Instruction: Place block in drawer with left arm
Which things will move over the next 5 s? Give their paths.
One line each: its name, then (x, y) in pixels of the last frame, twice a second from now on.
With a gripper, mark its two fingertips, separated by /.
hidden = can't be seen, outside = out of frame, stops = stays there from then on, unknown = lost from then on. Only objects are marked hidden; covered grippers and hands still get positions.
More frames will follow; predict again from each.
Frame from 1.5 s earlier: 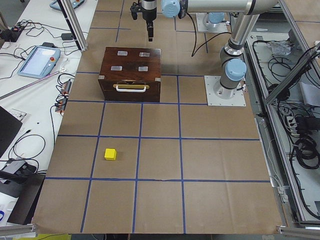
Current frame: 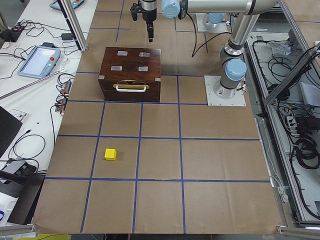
robot's left gripper: (151, 42)/(150, 32) (151, 41)/(149, 32) (150, 41)/(149, 31) (150, 41)/(148, 31) (148, 44)/(146, 34) (143, 60)/(141, 49) (136, 85)/(135, 72) (130, 102)/(130, 88) (130, 107)/(129, 93) (129, 105)/(128, 90) (130, 103)/(129, 88)

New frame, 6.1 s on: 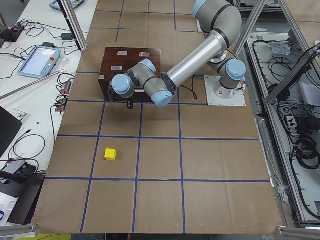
wooden drawer with white handle: (130, 74) (130, 78) (130, 81) (130, 85) (129, 88) (129, 91) (129, 93) (128, 96) stops
robot's left gripper: (132, 105)/(131, 90) (135, 109)/(134, 95) (135, 113)/(135, 99) (134, 117)/(133, 102) (136, 122)/(134, 108) (135, 126)/(134, 111) (134, 129)/(132, 114) (135, 132)/(133, 117) (134, 135)/(132, 120) (134, 135)/(131, 120) (132, 133)/(131, 118)

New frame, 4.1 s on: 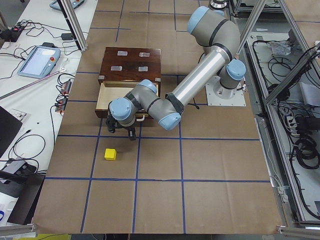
yellow block: (110, 154) (110, 154) (110, 154) (110, 154) (110, 154) (110, 154) (110, 154) (110, 154) (110, 154) (110, 154) (114, 139)
robot's left gripper: (134, 136)/(132, 120) (134, 135)/(132, 119) (132, 133)/(131, 118) (133, 132)/(131, 117) (132, 132)/(131, 116) (125, 136)/(125, 120) (113, 149)/(115, 133) (110, 158)/(111, 142) (110, 161)/(111, 146) (111, 161)/(112, 147) (110, 153)/(111, 144)

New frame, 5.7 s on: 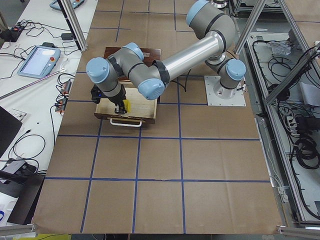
yellow block: (124, 106) (130, 98) stops
robot's left gripper: (126, 112)/(126, 103) (131, 104)/(132, 95) (131, 103)/(131, 95) (130, 103)/(131, 95) (130, 103)/(131, 95) (130, 104)/(131, 93) (128, 100)/(129, 87) (128, 79)/(129, 66) (137, 56)/(137, 45) (144, 46)/(144, 35) (150, 48)/(151, 38)

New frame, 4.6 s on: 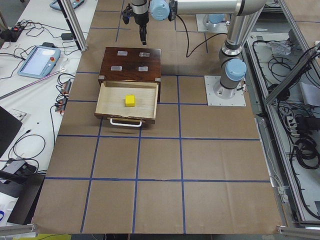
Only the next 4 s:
robot's left gripper: (145, 45)/(145, 35) (150, 48)/(151, 38) (150, 51)/(151, 40) (150, 50)/(151, 40) (150, 49)/(151, 38) stops

